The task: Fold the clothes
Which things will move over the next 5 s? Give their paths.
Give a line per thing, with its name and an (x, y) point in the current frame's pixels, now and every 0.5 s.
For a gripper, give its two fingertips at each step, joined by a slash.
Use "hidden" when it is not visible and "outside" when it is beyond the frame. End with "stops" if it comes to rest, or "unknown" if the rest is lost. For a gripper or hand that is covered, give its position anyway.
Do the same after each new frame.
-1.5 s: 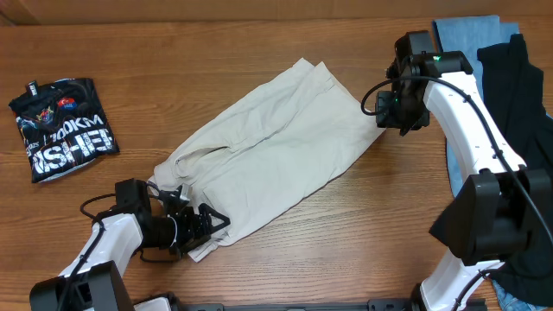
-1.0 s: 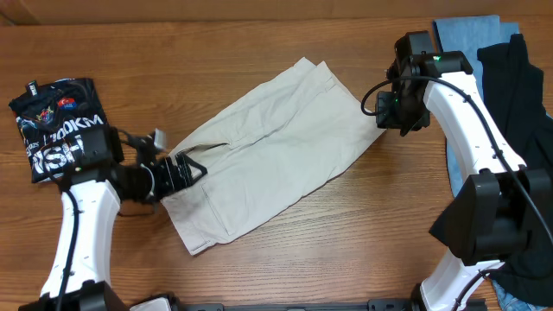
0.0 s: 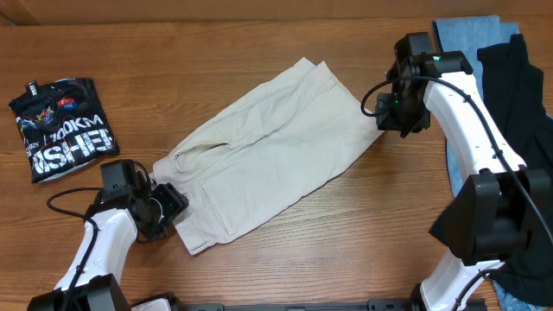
beige shorts: (269, 154) (264, 156) (259, 159) (233, 162) (183, 145) (204, 141) (220, 144) (237, 141) (249, 138) (252, 137) (255, 133)
robot's left gripper: (171, 218)/(186, 201) (183, 216)/(188, 209) (181, 212)/(181, 212) (130, 189)/(131, 189) (89, 140)/(90, 140) (143, 118)/(143, 118) (209, 116)/(209, 116) (244, 114)/(244, 114) (254, 110)/(254, 110) (262, 111)/(262, 111) (269, 99)/(269, 99)
robot's right gripper: (380, 127)/(395, 128) (380, 127)/(395, 128) (380, 127)/(396, 128) (360, 121)/(372, 122) (323, 124)/(335, 123) (318, 126)/(330, 125) (321, 127)/(333, 127) (322, 127)/(333, 127) (299, 147)/(307, 146) (290, 154)/(298, 154) (290, 154)/(298, 154)

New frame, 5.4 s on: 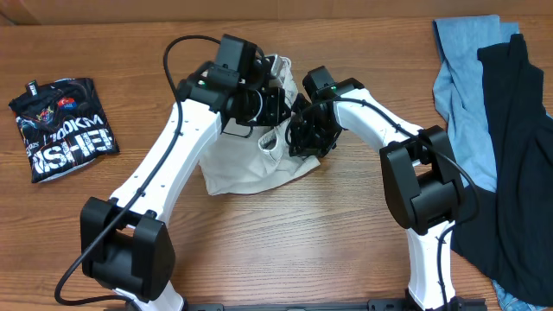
beige shorts: (257, 136) (257, 137) (257, 137) (257, 137) (257, 137) (258, 139) (260, 144) (261, 149) stops
robot's left gripper: (287, 112)/(288, 112) (279, 110)/(280, 110) (273, 108)/(281, 108) (255, 85)/(282, 83) (228, 89)/(233, 88) (219, 113)/(227, 112) (213, 163)/(213, 163) (198, 118)/(224, 112) (209, 122)/(238, 118) (209, 129)/(236, 124) (231, 127)/(239, 125)
robot's right gripper: (291, 155)/(298, 155) (295, 154)/(301, 154) (308, 126)/(316, 126) (322, 123)/(330, 123) (271, 150)/(279, 148) (272, 167)/(279, 166) (298, 154)/(306, 152) (308, 147)/(316, 145) stops

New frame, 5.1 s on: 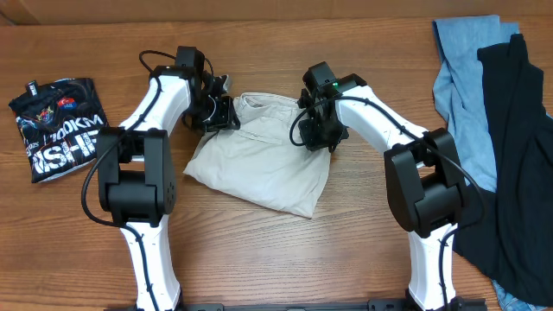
beige shorts: (263, 153) (264, 153) (264, 153) (264, 153) (266, 154) (250, 150) (230, 144) (130, 135) (85, 114) (76, 116) (71, 119)
robot's left gripper: (230, 127)/(240, 126) (200, 115)/(226, 111) (206, 116)/(234, 111) (207, 122)/(235, 116) (216, 126)/(241, 121) (248, 126)/(249, 126) (198, 112)/(199, 112) (97, 109)/(98, 108) (45, 93)/(47, 92) (19, 97)/(20, 96) (13, 103)/(15, 102)
robot's right gripper: (311, 148)/(319, 146) (311, 148)/(319, 146) (311, 148)/(320, 146) (312, 149)/(320, 146) (313, 149)/(321, 146) (318, 149)/(325, 147) (343, 100)/(353, 98) (365, 92)/(376, 90) (365, 93)/(377, 91) stops

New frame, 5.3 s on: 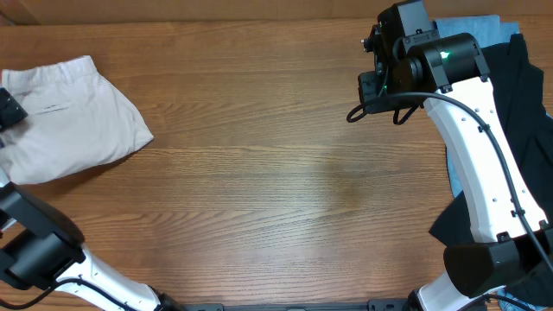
robot's left gripper: outside/(15, 109) outside/(11, 117) (87, 108)/(123, 83) (176, 124)/(221, 122) (169, 147)/(219, 148) (145, 196)/(199, 197) (141, 214)/(194, 214) stops
robot's right gripper: (367, 100)/(379, 98) (367, 102)/(380, 100) (345, 94)/(387, 91) (339, 87)/(383, 85) (350, 118)/(394, 120) (374, 160)/(420, 162) (372, 164)/(417, 167) (377, 150)/(423, 147) (396, 173)/(441, 171) (390, 176)/(434, 173) (389, 176)/(433, 173)

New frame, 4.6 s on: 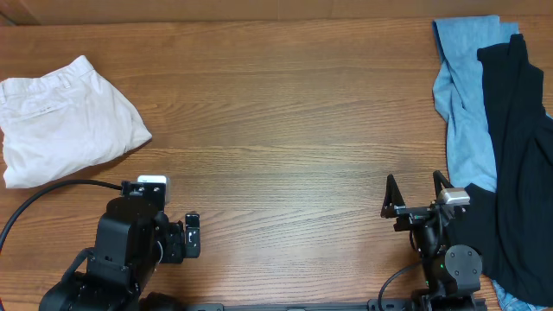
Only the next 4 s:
robot's left gripper: (140, 214)/(194, 214) (140, 214)/(194, 214) (134, 215)/(187, 213) (139, 206)/(186, 198) (142, 180)/(189, 177) (151, 183)/(197, 183) stops

